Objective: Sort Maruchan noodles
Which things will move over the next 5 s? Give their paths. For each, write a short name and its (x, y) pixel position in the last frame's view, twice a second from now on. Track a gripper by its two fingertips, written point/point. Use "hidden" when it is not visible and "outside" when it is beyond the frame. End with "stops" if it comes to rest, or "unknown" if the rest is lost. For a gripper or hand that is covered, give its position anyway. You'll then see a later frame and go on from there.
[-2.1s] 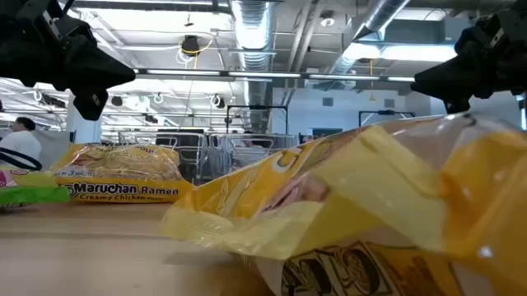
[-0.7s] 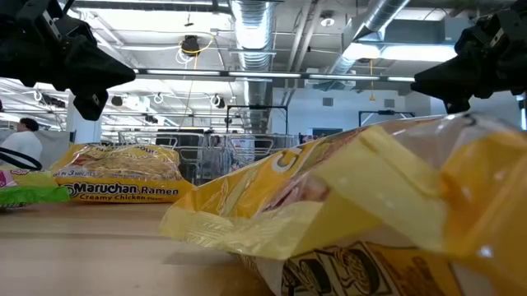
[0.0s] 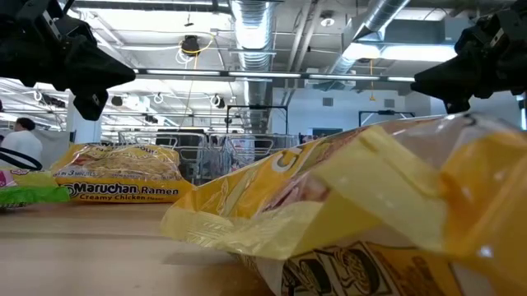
robot's left gripper: (133, 75)/(133, 74) (133, 75)/(133, 74) (133, 75)/(133, 74) (133, 75)/(133, 74) (133, 75)/(133, 74) (134, 75)/(133, 74) (135, 75)/(135, 75) (138, 74)/(137, 74) (138, 63)/(137, 63) (135, 59)/(134, 59) (135, 60)/(134, 59)
robot's right gripper: (414, 80)/(410, 89) (413, 80)/(410, 89) (414, 80)/(410, 89) (413, 80)/(410, 89) (413, 79)/(410, 88) (413, 73)/(409, 83) (412, 65)/(408, 76) outside/(417, 14) outside outside/(412, 13) (432, 72)/(431, 82)

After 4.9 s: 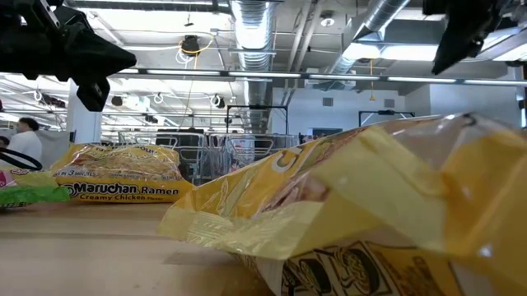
red ramen packet: hidden hidden hidden hidden hidden hidden hidden hidden (373, 88) (358, 106) (347, 128)
robot's right gripper: (432, 64)/(431, 75) (461, 93)/(457, 105) (487, 117)/(477, 126) (493, 137)/(481, 142) (501, 154)/(487, 156) (498, 154)/(497, 154) (489, 127)/(489, 127) (426, 79)/(426, 79) (374, 74)/(374, 74) (350, 85)/(350, 84) (350, 118)/(350, 118)

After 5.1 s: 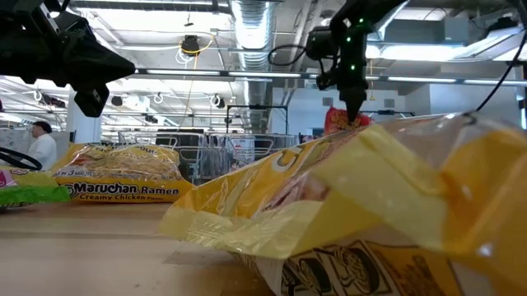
red ramen packet: (346, 134) (348, 149) (347, 150) hidden hidden hidden hidden hidden hidden hidden hidden
robot's left gripper: (133, 68)/(133, 67) (133, 71)/(133, 71) (133, 71)/(133, 71) (133, 71)/(133, 70) (133, 71)/(133, 70) (133, 71)/(133, 71) (136, 75)/(136, 75) (140, 70)/(136, 62) (139, 39)/(134, 25) (130, 34)/(126, 19) (135, 22)/(131, 6)
robot's right gripper: (350, 123)/(350, 123) (356, 136)/(356, 136) (355, 139)/(355, 139) (362, 148)/(362, 148) (360, 149)/(360, 147) (361, 149)/(360, 145) (366, 136)/(363, 129) (371, 94)/(372, 88) (375, 48)/(379, 46) (370, 26)/(372, 28) (364, 38)/(366, 38)

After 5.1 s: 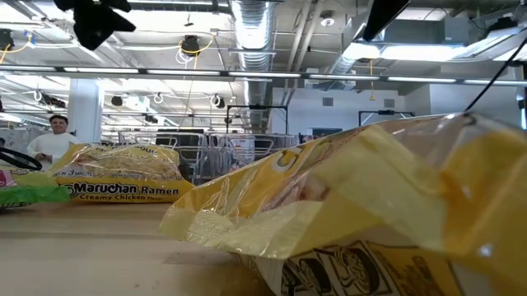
yellow creamy chicken ramen packet: (120, 173) (120, 173) (120, 173) (120, 173) (119, 175) (116, 177) (113, 179) (108, 177) (103, 174) (103, 171) (111, 167)
pink and green ramen packet: (23, 188) (23, 188) (23, 188) (23, 188) (22, 188) (20, 189) (18, 189) (15, 189) stops
robot's left gripper: (136, 28)/(132, 13) (141, 71)/(138, 59) (142, 103)/(142, 89) (139, 113)/(140, 94) (124, 149)/(125, 134) (116, 167)/(117, 155) (115, 161)/(115, 160) (124, 147)/(124, 147) (121, 135)/(121, 135) (122, 126)/(122, 126) (136, 120)/(136, 120)
robot's right gripper: (364, 42)/(365, 42) (367, 49)/(366, 50) (368, 49)/(367, 50) (369, 49)/(367, 50) (369, 49)/(367, 50) (369, 49)/(367, 50) (369, 49)/(367, 50) (367, 44)/(365, 49) outside/(320, 1) outside/(286, 5) (263, 5)/(266, 26)

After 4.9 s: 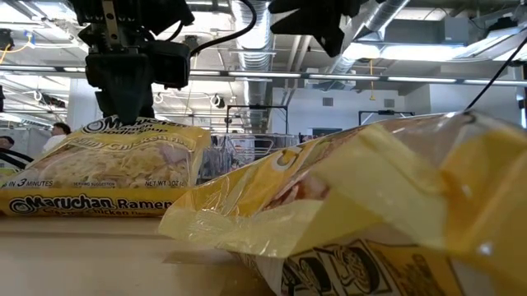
yellow creamy chicken ramen packet: (110, 168) (116, 166) (117, 166) (118, 166) (122, 165) (128, 162) (131, 162) (141, 164) (198, 130) (231, 109) (259, 89)
robot's left gripper: (133, 121)/(133, 121) (140, 117)/(140, 117) (140, 116)/(140, 116) (140, 116)/(140, 116) (144, 116)/(144, 116) (156, 107)/(156, 107) (171, 100)/(171, 100) (173, 93)/(173, 93) (190, 37)/(190, 37) outside (198, 10)/(198, 10)
robot's right gripper: (269, 8)/(271, 29) (239, 13)/(244, 33) (213, 69)/(219, 88) (184, 95)/(193, 120) (185, 93)/(195, 124) (194, 101)/(203, 135) (181, 127)/(187, 145) (192, 129)/(193, 130) (231, 84)/(231, 85) (257, 61)/(257, 61) (273, 80)/(273, 80)

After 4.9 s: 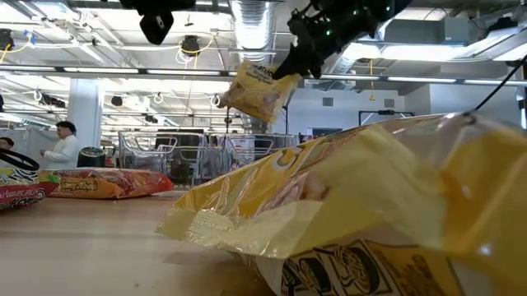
yellow creamy chicken ramen packet: (258, 92) (266, 76) (271, 70) (267, 96) (262, 127) (261, 141) (257, 152) (256, 155) (254, 161) stops
robot's left gripper: (195, 3)/(195, 3) (202, 26)/(202, 26) (203, 30)/(203, 30) (203, 30)/(203, 30) (202, 32)/(202, 32) (201, 33)/(201, 33) (198, 40)/(198, 40) (198, 40)/(198, 40) (199, 40)/(199, 40) (198, 40)/(198, 40) (198, 28)/(198, 25)
robot's right gripper: (271, 77)/(271, 77) (278, 67)/(278, 67) (282, 59)/(282, 59) (277, 86)/(277, 86) (271, 116)/(271, 116) (267, 131)/(267, 131) (262, 136)/(262, 135) (266, 138)/(265, 137) (266, 138)/(267, 137) (268, 119)/(270, 119) (274, 72)/(275, 75)

